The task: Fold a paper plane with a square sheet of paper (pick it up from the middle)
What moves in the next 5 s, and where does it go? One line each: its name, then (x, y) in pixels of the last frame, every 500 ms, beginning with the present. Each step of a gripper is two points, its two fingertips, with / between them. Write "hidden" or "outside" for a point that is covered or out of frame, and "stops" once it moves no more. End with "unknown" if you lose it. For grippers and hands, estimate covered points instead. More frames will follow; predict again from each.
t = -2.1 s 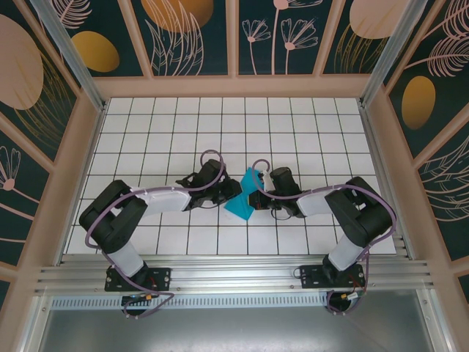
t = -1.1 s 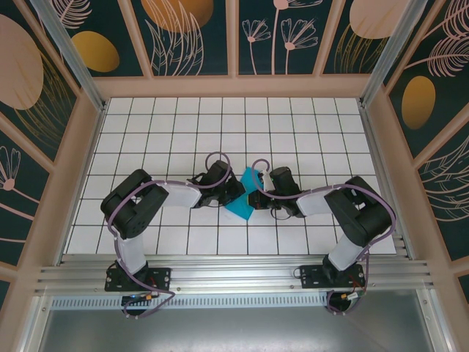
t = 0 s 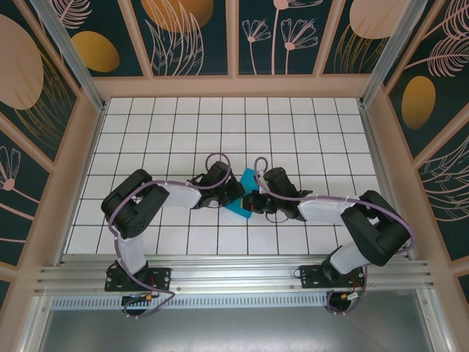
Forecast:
robot's right gripper: (242, 204)/(242, 204) (244, 207)/(244, 207) (244, 209)/(245, 209) (244, 210)/(244, 210) (245, 213)/(246, 213) (246, 214)/(246, 214) (247, 217)/(247, 217) (248, 219)/(249, 219) (246, 208)/(247, 209) (247, 215)/(247, 215) (246, 215)/(246, 215)

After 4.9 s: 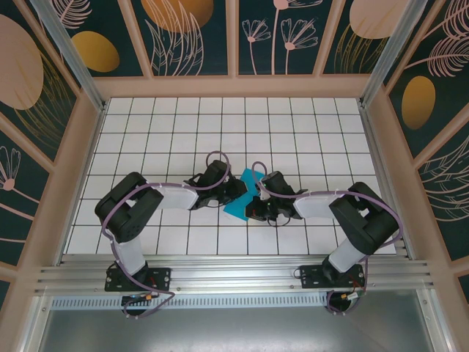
robot's left gripper: (243, 192)/(246, 190) (243, 194)/(246, 193) (238, 188)/(241, 186) (234, 186)/(238, 183) (223, 175)/(227, 172) (237, 184)/(240, 181) (234, 188)/(237, 186) stops
robot's right gripper: (246, 215)/(246, 215) (246, 215)/(246, 215) (245, 214)/(245, 214) (245, 213)/(246, 213) (246, 211)/(246, 211) (246, 210)/(246, 210) (247, 208)/(247, 208) (240, 202)/(240, 202) (241, 205)/(241, 205) (244, 209)/(245, 210) (248, 213)/(249, 213)

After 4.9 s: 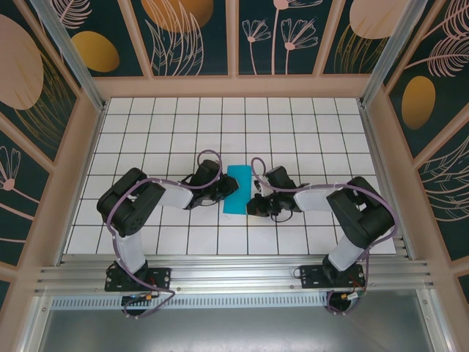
robot's left gripper: (234, 188)/(237, 186) (234, 188)/(237, 186) (232, 183)/(238, 179) (231, 179)/(236, 176) (234, 182)/(239, 179) (234, 176)/(239, 174) (235, 189)/(239, 186) stops
robot's right gripper: (247, 212)/(248, 212) (253, 215)/(254, 215) (253, 200)/(260, 202) (248, 196)/(255, 198) (246, 195)/(253, 197) (246, 195)/(253, 197) (246, 192)/(253, 194) (251, 181)/(251, 181) (248, 181)/(248, 181) (247, 172)/(249, 173) (247, 168)/(248, 169)

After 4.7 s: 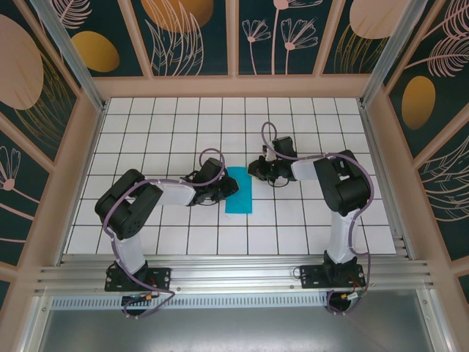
turquoise paper sheet: (238, 190) (238, 190) (238, 190) (238, 190) (238, 190) (238, 189) (238, 189) (241, 183) (245, 182) (248, 186) (250, 191)
robot's left gripper: (233, 190)/(236, 188) (233, 190)/(236, 188) (233, 190)/(236, 188) (233, 190)/(236, 188) (233, 190)/(236, 188) (233, 190)/(236, 188) (233, 189)/(236, 188) (216, 176)/(225, 170) (182, 178)/(194, 168) (170, 180)/(181, 168) (173, 179)/(183, 170)
robot's right gripper: (248, 171)/(249, 172) (246, 166)/(248, 167) (249, 163)/(251, 164) (252, 173)/(258, 176) (246, 188)/(252, 191) (244, 191)/(250, 193) (243, 195)/(248, 197) (246, 193)/(246, 193) (261, 173)/(261, 173) (264, 196)/(265, 196) (232, 197)/(243, 196)

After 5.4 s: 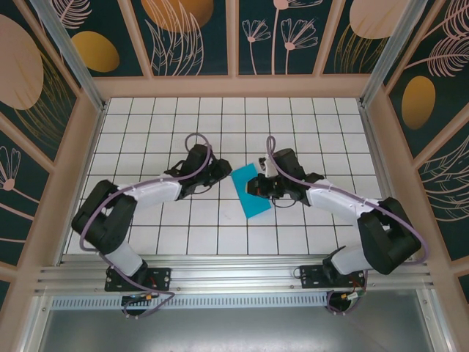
robot's left gripper: (224, 171)/(229, 168) (238, 176)/(243, 173) (237, 178)/(242, 175) (235, 178)/(241, 175) (237, 167)/(243, 163) (241, 184)/(246, 181) (240, 183)/(244, 180) stops
robot's right gripper: (247, 189)/(247, 189) (240, 196)/(241, 196) (241, 206)/(242, 206) (242, 214)/(244, 215) (243, 214)/(244, 214) (243, 212)/(243, 212) (240, 223)/(241, 223) (240, 207)/(242, 207) (245, 219)/(247, 220) (253, 201)/(257, 202) (268, 192)/(275, 195)

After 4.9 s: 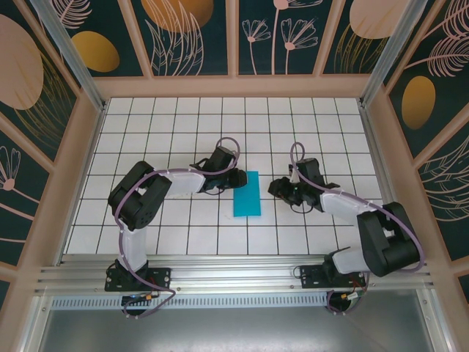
robot's left gripper: (238, 181)/(244, 180) (236, 174)/(246, 173) (230, 181)/(241, 180) (239, 200)/(254, 208) (240, 208)/(254, 220) (240, 205)/(249, 213) (245, 208)/(245, 208) (248, 205)/(248, 206) (249, 210)/(250, 210) (243, 206)/(244, 206) (242, 207)/(242, 207)
robot's right gripper: (269, 190)/(275, 193) (261, 193)/(268, 197) (252, 190)/(258, 194) (253, 188)/(254, 189) (253, 186)/(253, 186) (253, 187)/(254, 188) (254, 189)/(256, 191) (261, 177)/(266, 179) (248, 178)/(249, 178) (248, 182)/(249, 182) (248, 182)/(249, 182)

